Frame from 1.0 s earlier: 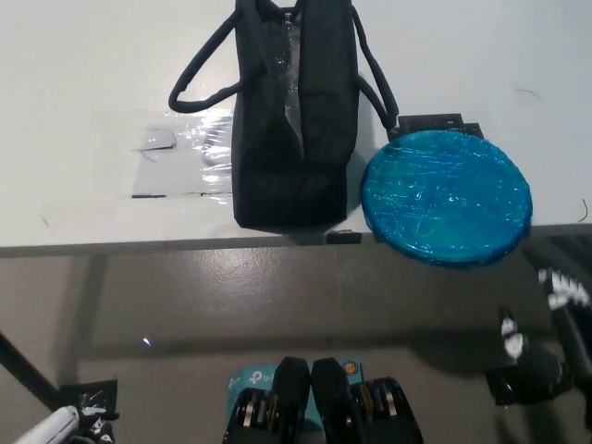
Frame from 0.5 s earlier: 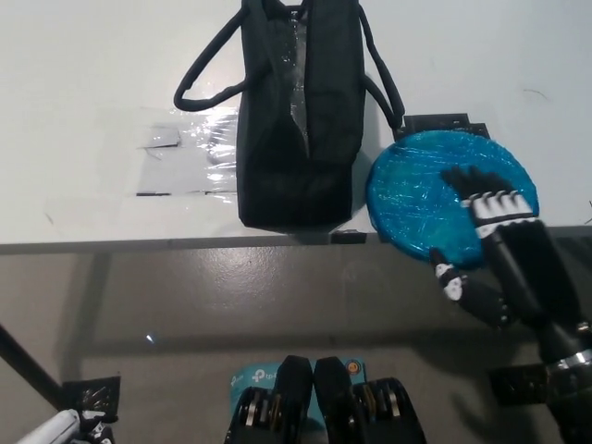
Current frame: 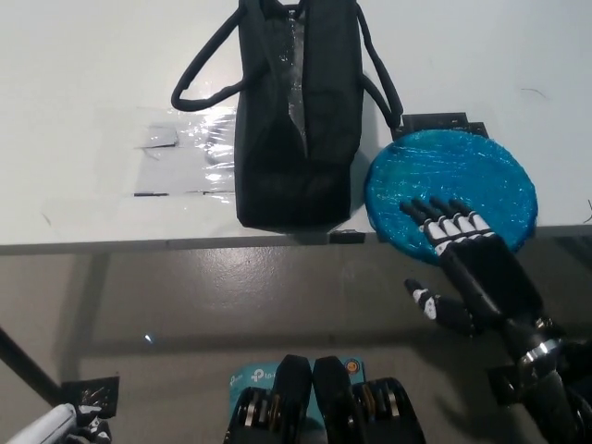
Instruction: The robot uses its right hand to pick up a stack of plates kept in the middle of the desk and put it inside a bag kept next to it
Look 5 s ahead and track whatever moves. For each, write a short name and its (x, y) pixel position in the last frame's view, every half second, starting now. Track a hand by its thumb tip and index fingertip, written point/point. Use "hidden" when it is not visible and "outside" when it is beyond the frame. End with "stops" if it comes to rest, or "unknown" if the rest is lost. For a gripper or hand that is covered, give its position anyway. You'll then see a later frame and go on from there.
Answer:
blue wrapped stack of plates: (448, 198) (448, 198) (448, 198) (461, 186) (458, 167) (447, 151) (498, 120) (539, 77) (542, 11) hidden (358, 12)
right robot hand: (408, 281)/(401, 204) (446, 274)/(442, 203) (443, 279)/(441, 216) (466, 241)/(457, 198) (462, 218)/(450, 180) (450, 196)/(450, 161) (493, 165)/(521, 135) (555, 92)/(578, 81) (586, 14)/(590, 5) outside (399, 9)/(431, 7)
left robot hand: (105, 423)/(111, 442) (105, 421)/(112, 442) (116, 415)/(113, 442) (119, 417)/(115, 442) (119, 425)/(115, 442) (119, 428)/(115, 442) (122, 430)/(117, 442) (124, 433)/(118, 442) (121, 433)/(116, 442) (117, 435)/(113, 442) (121, 433)/(116, 442)

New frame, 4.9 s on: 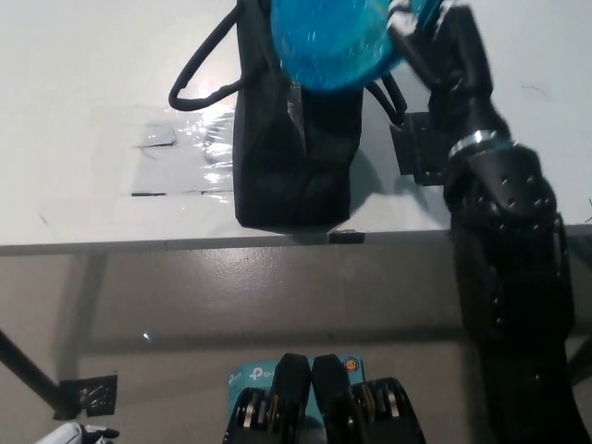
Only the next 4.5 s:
blue wrapped stack of plates: (356, 2) (364, 51) (327, 76) (278, 60) (273, 68) (289, 61) (296, 62) (302, 73) (298, 73) (290, 73)
black fabric bag: (296, 109) (302, 109) (289, 112) (277, 111) (281, 113) (289, 112) (292, 110) (302, 110) (300, 110) (292, 110)
right robot hand: (401, 0)/(432, 0) (395, 43)/(427, 37) (346, 81)/(378, 70) (282, 84)/(307, 49) (274, 107)/(293, 58) (279, 98)/(314, 37) (267, 51)/(313, 0) outside (418, 96)/(452, 44) (485, 275)/(492, 219)
left robot hand: (119, 434)/(115, 442) (127, 428)/(120, 442) (133, 425)/(128, 442) (142, 431)/(134, 442) (140, 430)/(133, 442) (139, 434)/(132, 442) (141, 442)/(133, 442) outside outside (135, 442)/(128, 442)

